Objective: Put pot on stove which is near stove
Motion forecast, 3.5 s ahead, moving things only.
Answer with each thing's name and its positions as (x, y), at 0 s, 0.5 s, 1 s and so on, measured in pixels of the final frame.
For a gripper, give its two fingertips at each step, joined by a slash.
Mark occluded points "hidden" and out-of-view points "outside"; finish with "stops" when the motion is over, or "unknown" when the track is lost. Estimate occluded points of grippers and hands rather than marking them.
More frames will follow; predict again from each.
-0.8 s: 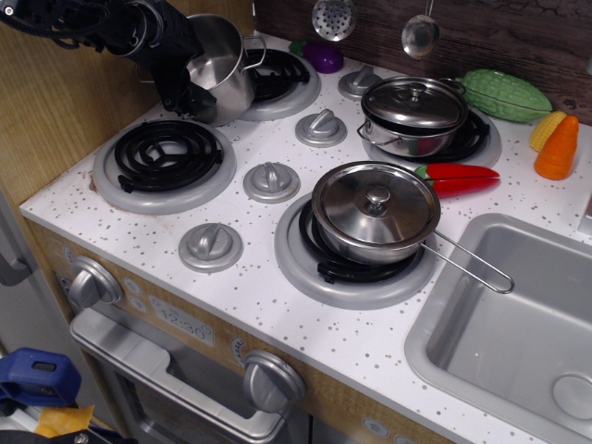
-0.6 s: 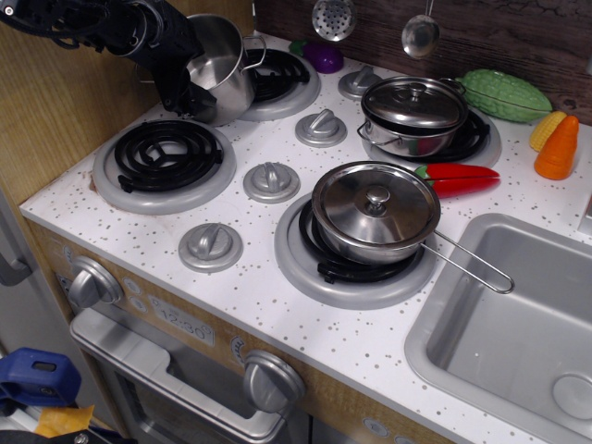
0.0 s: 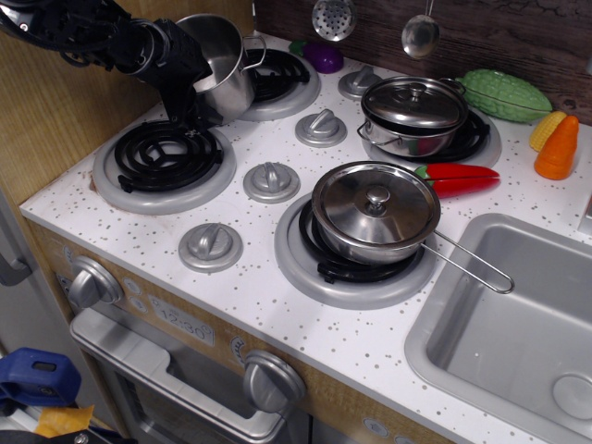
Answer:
tall steel pot with two handles: (205, 70) (204, 69) (197, 62) (190, 56) (180, 74) (168, 91) (162, 100) (163, 123)
black robot gripper: (221, 119)/(211, 71) (220, 115)/(211, 74) (217, 106)/(209, 77) (213, 98)/(206, 81) (209, 111)/(201, 96) (203, 123)/(193, 107) (197, 130)/(187, 113) (191, 145)/(182, 129)

